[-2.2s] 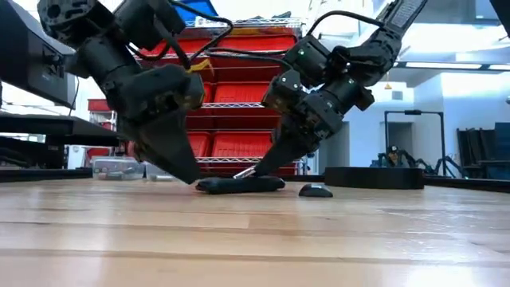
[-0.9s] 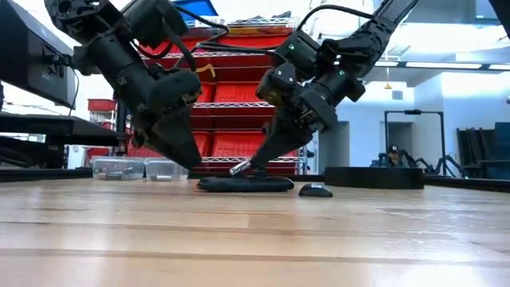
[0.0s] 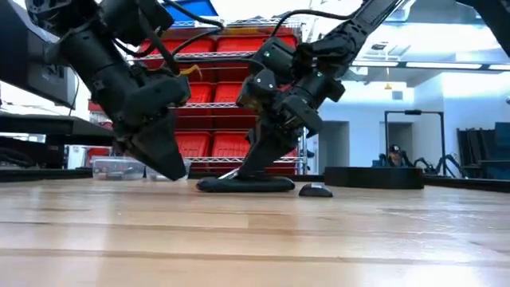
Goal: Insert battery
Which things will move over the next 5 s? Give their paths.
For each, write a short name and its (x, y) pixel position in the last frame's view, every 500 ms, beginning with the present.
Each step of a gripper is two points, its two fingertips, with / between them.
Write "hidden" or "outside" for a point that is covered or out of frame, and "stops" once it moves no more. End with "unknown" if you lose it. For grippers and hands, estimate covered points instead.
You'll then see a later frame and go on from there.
left gripper: (176, 180)/(183, 174) (178, 183)/(186, 177) (178, 183)/(186, 177) (187, 175)/(194, 170) (186, 177)/(193, 172) (185, 178)/(192, 173) (186, 178)/(193, 173) (186, 178)/(193, 173) (185, 178)/(192, 173) (196, 116)/(203, 111) (200, 73)/(207, 69)
right gripper: (239, 176)/(237, 171) (240, 176)/(238, 171) (234, 170)/(238, 166) (260, 143)/(265, 140) (255, 153)/(259, 150) (251, 164)/(254, 162) (249, 174)/(252, 171) (238, 177)/(242, 175) (236, 177)/(240, 175) (255, 89)/(258, 86) (274, 23)/(277, 20)

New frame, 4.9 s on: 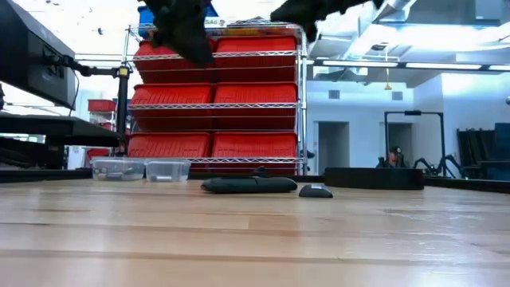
silver and black battery: (155, 178) (155, 178) (155, 178) (155, 178) (155, 178) (155, 178) (155, 178) (174, 144) (193, 110) (212, 77) (223, 94)
left gripper: (205, 67)/(211, 62) (179, 99)/(188, 95) (168, 146)/(180, 141) (162, 163)/(172, 161) (160, 169)/(166, 168) (158, 173)/(163, 172) (156, 176)/(161, 175) (175, 144)/(179, 142) (193, 111)/(198, 108) (211, 79)/(216, 75) (223, 97)/(228, 92)
right gripper: (270, 18)/(273, 15) (288, 44)/(290, 41) (298, 61)/(301, 58) (302, 66)/(304, 63) (301, 66)/(304, 63) (303, 67)/(305, 65) (305, 70)/(308, 68) (306, 71)/(308, 69) (306, 72)/(309, 69) (307, 73)/(309, 70) (309, 95)/(311, 92)

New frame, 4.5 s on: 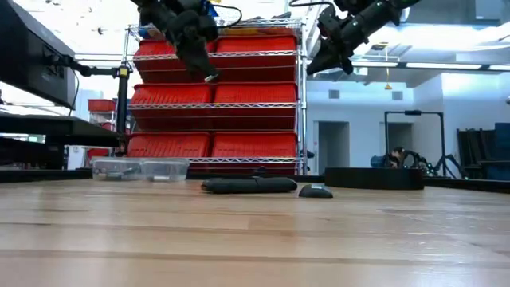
silver and black battery: (212, 77) (223, 94) (235, 111) (244, 140) (245, 163) (237, 172) (232, 176) stops
left gripper: (211, 79)/(216, 75) (223, 97)/(228, 92) (234, 114)/(240, 109) (245, 142)/(250, 136) (249, 164)/(253, 160) (240, 174)/(245, 169) (233, 178)/(238, 173) (228, 178)/(234, 174) (225, 178)/(233, 173) (210, 161)/(217, 155) (179, 148)/(186, 143)
right gripper: (307, 73)/(309, 70) (309, 95)/(311, 92) (311, 117)/(313, 113) (312, 129)/(315, 125) (314, 128)/(316, 124) (314, 128)/(316, 124) (314, 128)/(316, 124) (314, 128)/(316, 124) (314, 128)/(316, 124) (309, 128)/(311, 124) (284, 137)/(285, 133)

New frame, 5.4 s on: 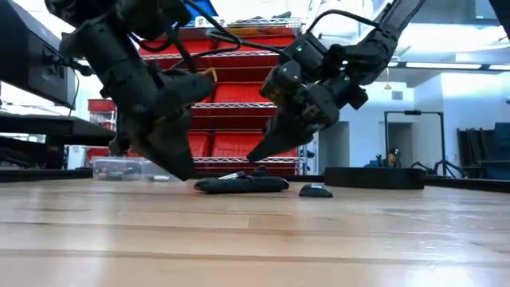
left gripper: (185, 180)/(192, 175) (186, 186)/(193, 181) (186, 191)/(194, 186) stops
right gripper: (249, 161)/(248, 156) (244, 170)/(243, 166) (241, 173)/(240, 169) (244, 162)/(243, 157) (242, 173)/(242, 165) (241, 184)/(242, 174) (241, 182)/(241, 173) (243, 171)/(241, 167) (242, 158)/(241, 154) (242, 157)/(241, 153) (241, 170)/(242, 166)

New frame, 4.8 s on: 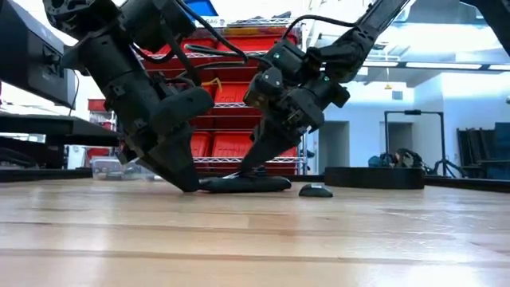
left gripper: (189, 191)/(197, 186) (190, 191)/(198, 186) (190, 191)/(198, 186) (190, 191)/(198, 186) (190, 191)/(198, 186) (190, 191)/(198, 186) (190, 191)/(198, 186) (205, 104)/(210, 100) (233, 80)/(240, 72) (279, 126)/(290, 115) (291, 155)/(303, 145)
right gripper: (240, 172)/(241, 168) (243, 167)/(243, 163) (241, 171)/(242, 168) (239, 175)/(241, 172) (237, 179)/(240, 176) (236, 180)/(239, 177) (236, 153)/(240, 151) (273, 37)/(277, 34) (334, 83)/(338, 80) (328, 165)/(333, 161) (321, 182)/(328, 183)

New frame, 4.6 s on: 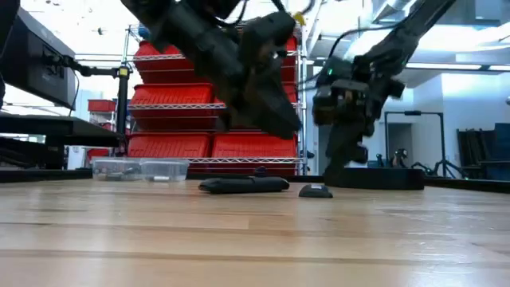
black battery cover: (316, 191) (316, 191) (317, 191) (316, 185) (306, 158) (289, 79) (283, 54) (280, 47) (280, 41) (280, 36) (281, 36)
left gripper: (288, 139)/(300, 128) (291, 159)/(304, 150) (294, 180)/(308, 172) (295, 191)/(309, 185) (287, 165)/(302, 161) (272, 66)/(281, 60) (273, 43)/(282, 36) (278, 43)/(287, 37) (277, 45)/(286, 39) (275, 47)/(285, 42) (275, 50)/(285, 45)
right gripper: (324, 183)/(328, 179) (320, 182)/(328, 184) (316, 180)/(328, 188) (312, 174)/(326, 186) (305, 149)/(313, 162) (288, 71)/(291, 82) (282, 48)/(285, 57) (280, 41)/(284, 49) (279, 36)/(283, 44) (279, 31)/(282, 39) (280, 32)/(283, 39)

